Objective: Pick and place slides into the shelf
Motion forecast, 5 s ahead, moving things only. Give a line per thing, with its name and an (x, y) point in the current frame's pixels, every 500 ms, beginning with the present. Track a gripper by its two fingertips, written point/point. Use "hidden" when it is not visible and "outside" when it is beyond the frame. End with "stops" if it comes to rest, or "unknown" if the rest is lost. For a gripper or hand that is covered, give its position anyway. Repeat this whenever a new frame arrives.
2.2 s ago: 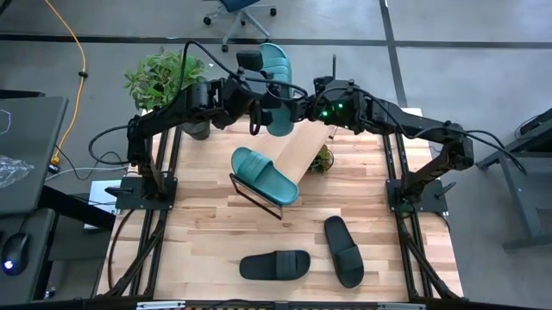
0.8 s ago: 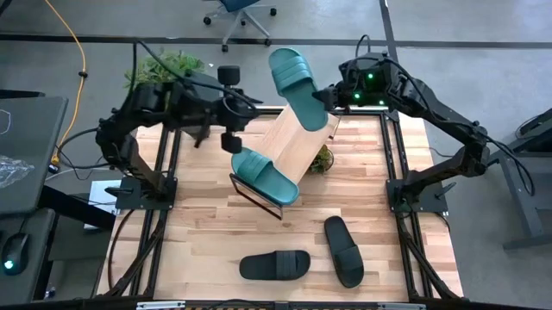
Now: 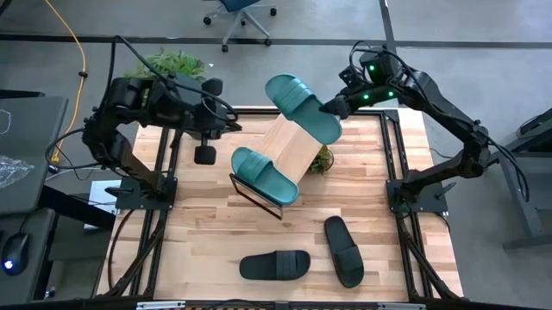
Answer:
teal slide sandal: (303, 108) (299, 121) (289, 140) (290, 139) (286, 141) (285, 147) (284, 149) stops
robot's left gripper: (241, 129)/(241, 129) (228, 130)/(228, 130) (224, 132)/(224, 132) stops
robot's right gripper: (319, 109)/(321, 108) (314, 121)/(315, 120) (302, 137)/(303, 136) (302, 134)/(304, 132) (299, 135)/(300, 134) (297, 144)/(298, 144) (297, 147)/(298, 146) (295, 149)/(298, 147) (298, 150)/(302, 148) (298, 148)/(303, 144) (303, 137)/(304, 136)

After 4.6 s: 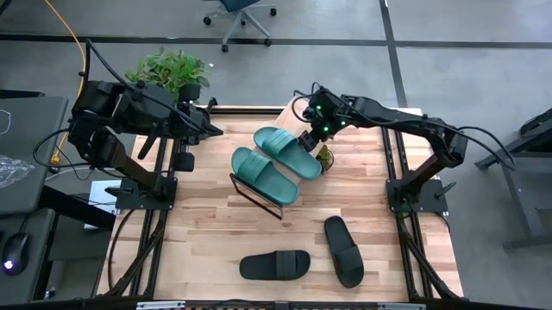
robot's right gripper: (299, 144)/(303, 141) (303, 133)/(303, 133) (303, 132)/(303, 132) (298, 134)/(298, 134) (290, 140)/(290, 140) (289, 139)/(289, 139) (295, 141)/(295, 141) (289, 146)/(289, 146) (293, 138)/(293, 138) (325, 148)/(325, 148) (320, 171)/(320, 171)

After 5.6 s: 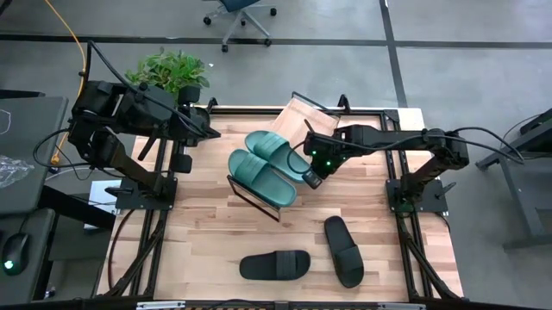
robot's right gripper: (314, 174)/(314, 174) (321, 170)/(321, 170) (303, 143)/(303, 143) (289, 135)/(289, 135) (278, 141)/(278, 141) (281, 132)/(281, 132) (312, 132)/(312, 132) (335, 168)/(338, 165) (338, 188)/(342, 184) (349, 212)/(353, 211) (329, 237)/(332, 237)

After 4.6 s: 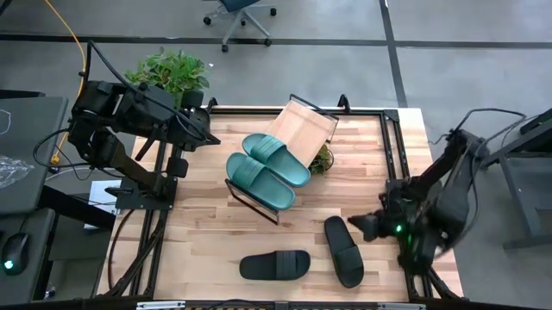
robot's left gripper: (220, 143)/(220, 143) (220, 143)/(220, 143) (219, 152)/(219, 152) (221, 154)/(221, 154) (229, 159)/(229, 159) stops
robot's right gripper: (348, 219)/(351, 218) (324, 234)/(327, 234) (316, 234)/(318, 235) (337, 254)/(340, 254) (345, 239)/(348, 236) (359, 242)/(358, 229) (348, 251)/(347, 242) (345, 256)/(343, 248) (349, 262)/(347, 254) (348, 259)/(348, 258) (348, 261)/(348, 260)

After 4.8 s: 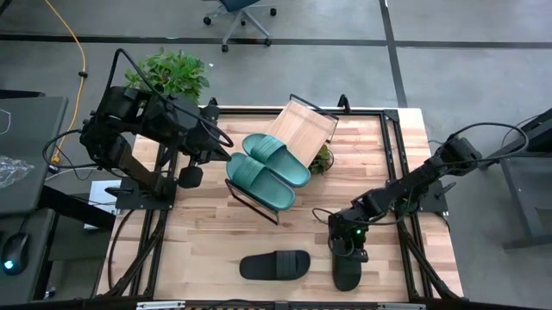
black slide sandal: (345, 253) (353, 253) (361, 250) (370, 230) (377, 197) (359, 170) (337, 154) (330, 145) (323, 125) (322, 115) (320, 106)
robot's left gripper: (230, 160)/(230, 160) (230, 160)/(230, 160) (231, 160)/(231, 160) (238, 162)/(238, 162) (241, 162)/(241, 162) (241, 163)/(241, 163) (252, 161)/(252, 161) (267, 151)/(267, 151) (284, 133)/(284, 133) stops
robot's right gripper: (348, 259)/(348, 258) (353, 261)/(353, 261) (366, 258)/(366, 258) (376, 239)/(376, 239) (383, 207)/(383, 207) (367, 180)/(367, 180) (339, 160)/(339, 160) (332, 153)/(332, 153) (326, 131)/(326, 131) (323, 119)/(323, 119) (320, 109)/(320, 109)

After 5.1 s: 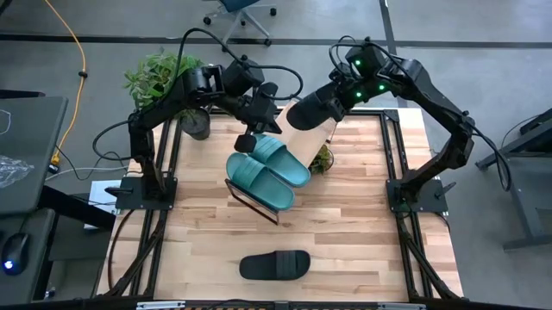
black slide sandal: (320, 104) (320, 101) (325, 105) (321, 127) (313, 143) (306, 146) (304, 149) stops
robot's left gripper: (280, 133)/(280, 133) (276, 121)/(276, 123) (284, 115)/(282, 128) (292, 116)/(290, 129) (295, 116)/(294, 128) (302, 127)/(301, 137) (305, 132)/(305, 141) (304, 129)/(304, 138) (304, 128)/(304, 138) (304, 132)/(304, 134) (304, 131)/(304, 132)
robot's right gripper: (319, 108)/(319, 108) (320, 103)/(320, 103) (327, 107)/(327, 107) (327, 140)/(327, 140) (318, 157)/(318, 157) (311, 159)/(311, 159) (306, 165)/(306, 165) stops

